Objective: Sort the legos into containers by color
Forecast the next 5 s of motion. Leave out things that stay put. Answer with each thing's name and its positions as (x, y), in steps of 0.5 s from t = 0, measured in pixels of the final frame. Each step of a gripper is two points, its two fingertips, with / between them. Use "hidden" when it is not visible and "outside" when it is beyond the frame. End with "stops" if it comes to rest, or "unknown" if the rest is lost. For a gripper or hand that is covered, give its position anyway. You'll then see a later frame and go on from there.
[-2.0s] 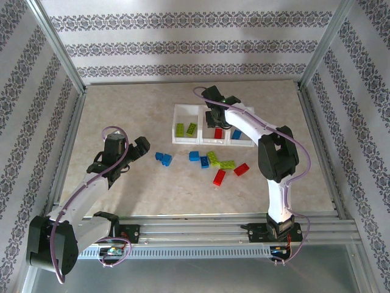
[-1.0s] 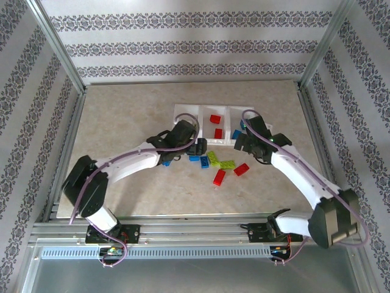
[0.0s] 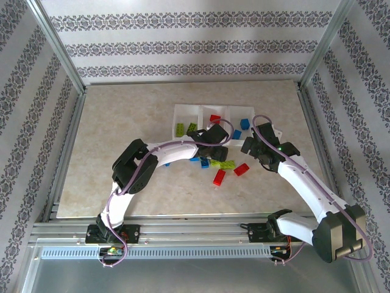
lime green lego brick: (213, 159) (213, 159) hidden hidden hidden (186, 125) (186, 126) stops
robot's left gripper: (206, 151)/(222, 155) (205, 157)/(216, 160) (205, 157)/(211, 159) (201, 154)/(207, 156) (190, 139)/(196, 140) (181, 124)/(187, 124) (182, 120)/(189, 121) (180, 120)/(191, 121) (165, 117)/(188, 117) (152, 124)/(175, 123) (143, 132)/(166, 128)
robot's right gripper: (249, 146)/(270, 156) (250, 146)/(270, 156) (249, 147)/(270, 157) (248, 152)/(268, 163) (246, 156)/(265, 167) (246, 158)/(262, 168) (242, 160)/(257, 169) (241, 163)/(255, 172) (241, 164)/(254, 172) (240, 164)/(251, 171) (239, 167)/(248, 172)

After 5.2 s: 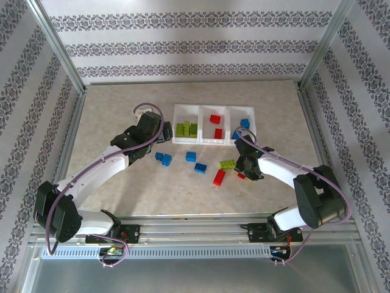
red lego brick: (243, 172) (241, 172) (227, 141) (216, 125) (214, 124) (210, 125) stops
robot's left gripper: (143, 131)/(165, 127) (141, 132)/(163, 128) (139, 140)/(161, 135) (138, 149)/(160, 142) (139, 153)/(160, 146) (140, 153)/(161, 147) (143, 158)/(164, 152) (144, 158)/(165, 153) (142, 158)/(162, 151) (139, 160)/(159, 152) (139, 161)/(158, 153)
robot's right gripper: (240, 169)/(248, 173) (238, 169)/(243, 171) (224, 137)/(229, 139) (214, 121)/(219, 122) (211, 120)/(218, 121) (209, 121)/(218, 123) (208, 136)/(221, 137) (197, 162)/(213, 158) (193, 171)/(208, 162) (193, 174)/(204, 167) (194, 175)/(201, 170)

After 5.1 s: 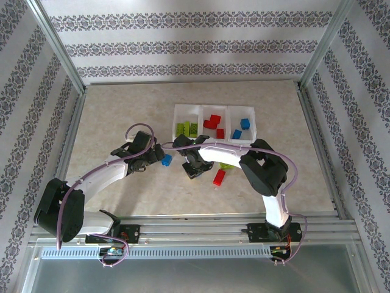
robot's right gripper: (194, 175)/(200, 171) (194, 174)/(199, 171) (211, 146)/(216, 145) (235, 124)/(240, 124) (234, 118)/(239, 118) (234, 117)/(242, 117) (237, 112)/(248, 112) (206, 139)/(218, 138) (188, 158)/(205, 156) (182, 156)/(202, 154) (184, 154)/(200, 154)

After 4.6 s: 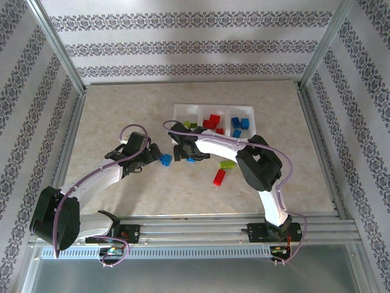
blue lego brick: (191, 156) (194, 157) (196, 158) (207, 153) (230, 139) (244, 131) (243, 132) (244, 136) hidden hidden (244, 136)
robot's left gripper: (136, 161)/(155, 152) (135, 161)/(154, 152) (135, 161)/(154, 152) (135, 162)/(154, 152) (135, 162)/(155, 152) (136, 162)/(155, 153) (136, 162)/(155, 153) (136, 162)/(155, 153) (135, 162)/(154, 152) (127, 164)/(145, 153) (122, 165)/(139, 152)
robot's right gripper: (182, 156)/(202, 154) (185, 155)/(199, 154) (190, 155)/(198, 155) (196, 150)/(204, 149) (230, 128)/(239, 129) (241, 128)/(250, 129) (240, 127)/(250, 128) (239, 124)/(252, 125) (221, 120)/(243, 120) (187, 142)/(209, 136) (163, 160)/(180, 149)

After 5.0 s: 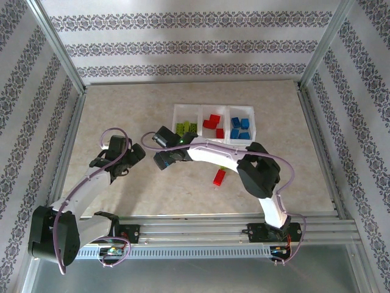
blue lego brick: (166, 160) hidden hidden hidden hidden hidden hidden hidden (237, 117) stops
robot's left gripper: (122, 165)/(139, 152) (121, 166)/(138, 153) (121, 166)/(138, 153) (120, 166)/(138, 153) (120, 166)/(138, 153) (120, 165)/(137, 152) (120, 166)/(137, 153) (120, 166)/(137, 153) (121, 166)/(138, 153) (123, 166)/(140, 154) (135, 160)/(153, 151)
robot's right gripper: (162, 160)/(180, 149) (159, 167)/(173, 155) (159, 168)/(170, 156) (160, 168)/(169, 159) (162, 165)/(168, 159) (175, 169)/(181, 164) (204, 140)/(212, 137) (239, 121)/(248, 121) (236, 113)/(245, 114) (234, 114)/(245, 115) (234, 112)/(248, 113)

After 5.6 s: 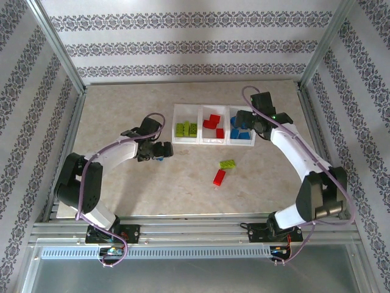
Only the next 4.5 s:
small blue lego brick: (159, 156) hidden hidden hidden hidden hidden hidden hidden (237, 131) (236, 131)
robot's left gripper: (149, 156)/(169, 153) (151, 157)/(167, 157) (153, 158)/(165, 159) (155, 158)/(162, 159) (168, 147)/(174, 148) (212, 130)/(218, 133) (232, 121)/(238, 124) (235, 120)/(243, 124) (234, 116)/(244, 122) (209, 107)/(229, 114)
robot's right gripper: (242, 119)/(263, 124) (246, 120)/(268, 127) (249, 120)/(271, 128) (250, 120)/(272, 128) (253, 124)/(275, 133) (265, 124)/(287, 135) (272, 124)/(294, 135) (274, 124)/(296, 136) (274, 127)/(296, 139) (261, 137)/(283, 148)

